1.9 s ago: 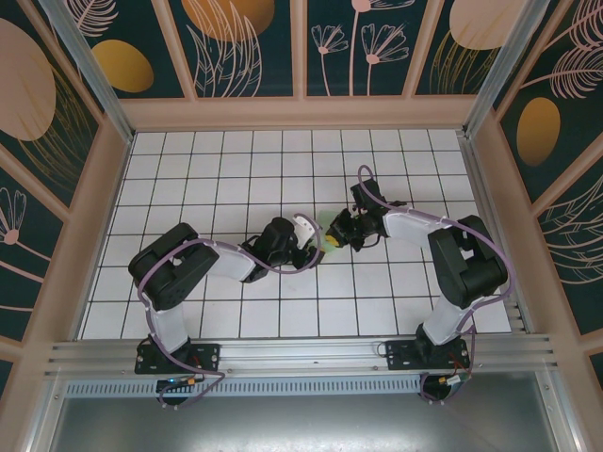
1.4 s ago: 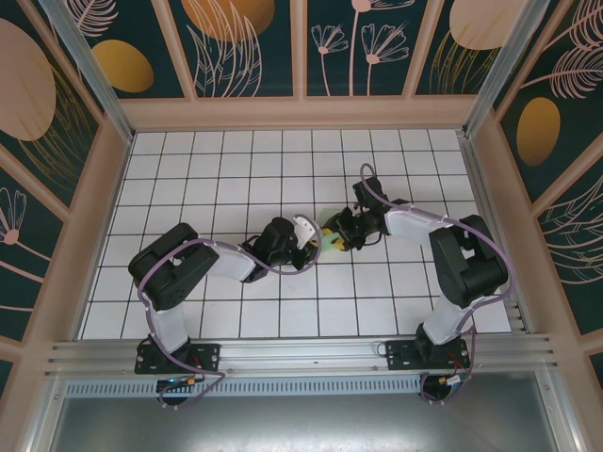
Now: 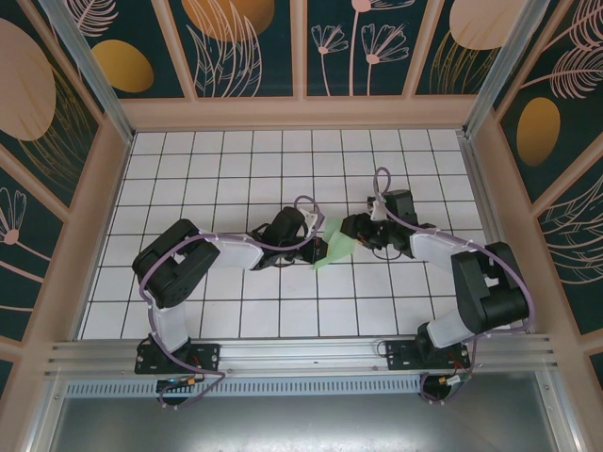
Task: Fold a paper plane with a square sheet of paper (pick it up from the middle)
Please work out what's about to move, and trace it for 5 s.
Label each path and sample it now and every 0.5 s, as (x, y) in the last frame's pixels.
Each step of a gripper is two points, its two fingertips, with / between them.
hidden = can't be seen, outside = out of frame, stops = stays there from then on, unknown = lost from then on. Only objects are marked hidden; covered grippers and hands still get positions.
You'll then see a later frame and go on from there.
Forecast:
robot's left gripper: (327, 250)/(328, 250) (326, 251)/(327, 251) (327, 251)/(327, 251) (325, 254)/(328, 254) (322, 250)/(330, 251) (315, 239)/(322, 239) (325, 247)/(330, 247) stops
robot's right gripper: (340, 228)/(349, 234) (338, 235)/(346, 241) (336, 237)/(344, 243) (334, 236)/(342, 242) (333, 236)/(342, 242) (330, 235)/(342, 243) (328, 234)/(342, 243) (328, 234)/(342, 243) (328, 234)/(342, 243) (330, 236)/(343, 243) (333, 239)/(343, 244)

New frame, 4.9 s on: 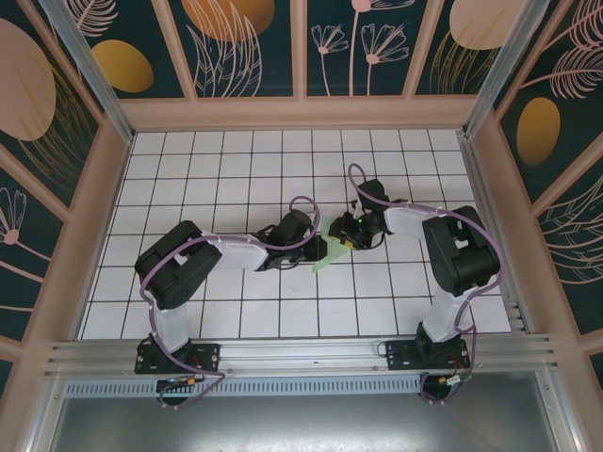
robot's left gripper: (323, 249)/(326, 249) (323, 250)/(325, 249) (323, 251)/(325, 251) (322, 251)/(325, 251) (323, 252)/(324, 252) (323, 252)/(324, 252) (324, 252)/(324, 252) (324, 252)/(324, 252) (320, 255)/(321, 255) (314, 258)/(315, 258) (314, 258)/(315, 258)
robot's right gripper: (332, 238)/(343, 244) (333, 239)/(343, 245) (334, 240)/(344, 246) (334, 240)/(344, 246) (334, 240)/(343, 245) (336, 224)/(346, 229) (329, 233)/(330, 233) (331, 241)/(331, 241) (337, 233)/(337, 234) (320, 246)/(320, 246) (339, 226)/(340, 226)

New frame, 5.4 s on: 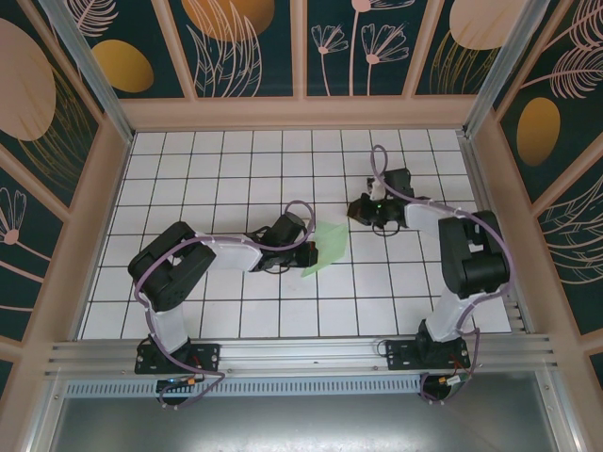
robot's left gripper: (314, 258)/(315, 258) (313, 257)/(314, 257) (314, 249)/(318, 249) (317, 255)/(321, 254) (313, 262)/(317, 261) (312, 263)/(314, 263) (315, 266)/(317, 265) (311, 271)/(313, 271) (307, 275)/(308, 274) (321, 251)/(322, 251) (311, 266)/(311, 266)
robot's right gripper: (347, 213)/(347, 214) (323, 240)/(323, 240) stops

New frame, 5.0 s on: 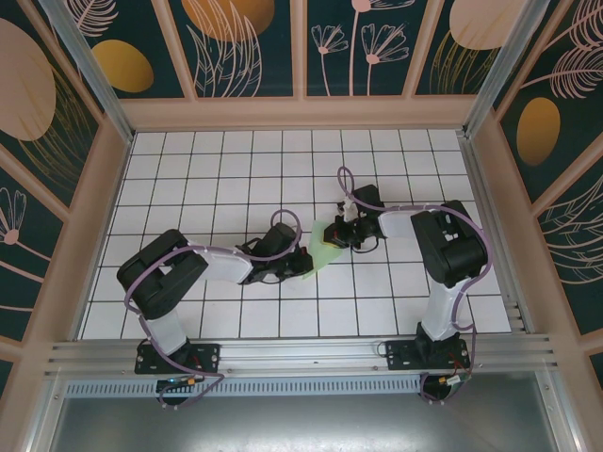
light green folded paper: (324, 247) (323, 247) (322, 246) (322, 246) (322, 246) (322, 246) (322, 247) (322, 246) (321, 246) (319, 244) (315, 215)
robot's left gripper: (311, 266)/(311, 266) (310, 267)/(311, 267) (310, 267)/(311, 267) (310, 267)/(311, 267) (310, 268)/(311, 268) (305, 275)/(306, 275) (301, 267)/(305, 266) (277, 238)/(301, 233) (270, 232)/(298, 225) (271, 240)/(298, 232) (283, 235)/(301, 224)
robot's right gripper: (323, 241)/(323, 241) (316, 249)/(317, 249) (316, 253)/(316, 253) (337, 219)/(338, 220) (316, 236)/(317, 236) (314, 245)/(315, 246) (314, 238)/(318, 240) (330, 226)/(341, 234) (317, 232)/(325, 238) (314, 236)/(316, 238) (314, 203)/(314, 203)

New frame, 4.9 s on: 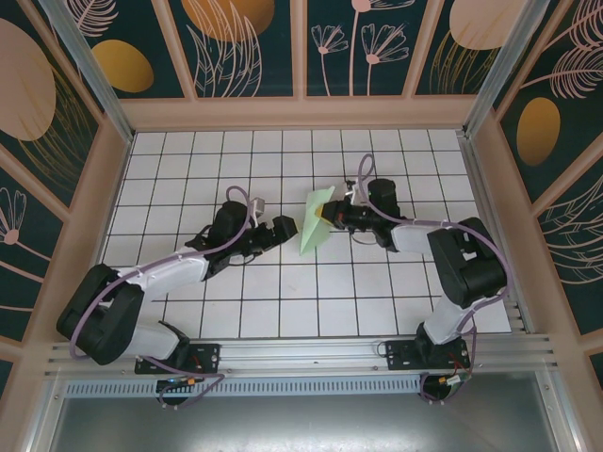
light green folded paper: (317, 218) (308, 202) hidden hidden hidden (252, 218) (253, 218) (258, 225) (281, 235) (285, 234) (290, 234)
robot's left gripper: (277, 240)/(297, 229) (295, 226)/(306, 215) (302, 217)/(303, 217) (267, 211)/(267, 211) (235, 222)/(236, 222) (248, 222)/(272, 220) (204, 227)/(231, 213) (199, 227)/(226, 210) (209, 226)/(235, 210) (228, 235)/(250, 219) (251, 242)/(267, 228)
robot's right gripper: (316, 213)/(317, 213) (308, 194)/(308, 195) (306, 196)/(307, 199) (329, 193)/(341, 200) (338, 205)/(353, 211) (328, 215)/(339, 219) (252, 227)/(256, 227) (250, 234)/(254, 234) (289, 252)/(293, 249) (289, 233)/(297, 233) (294, 239)/(301, 241)

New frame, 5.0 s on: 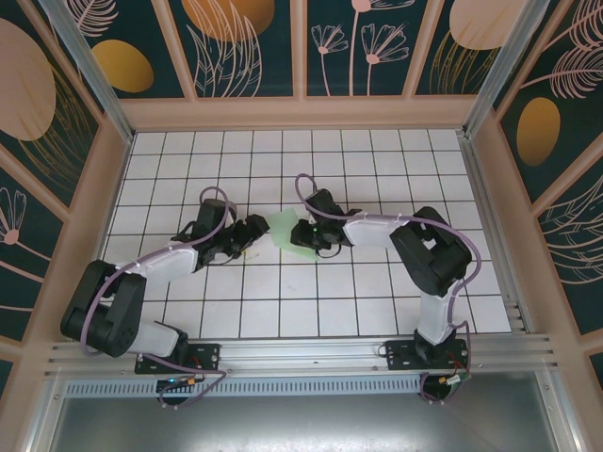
robot's left gripper: (252, 242)/(267, 228) (268, 247)/(277, 235) (273, 245)/(279, 237) (279, 245)/(284, 237) (275, 244)/(282, 235) (280, 245)/(285, 238) (284, 240)/(284, 239) (286, 233)/(286, 232) stops
robot's right gripper: (295, 239)/(301, 241) (299, 238)/(305, 241) (301, 239)/(306, 242) (301, 240)/(306, 243) (301, 240)/(306, 243) (300, 239)/(306, 243) (298, 234)/(309, 237) (292, 237)/(306, 228) (291, 244)/(303, 231) stops

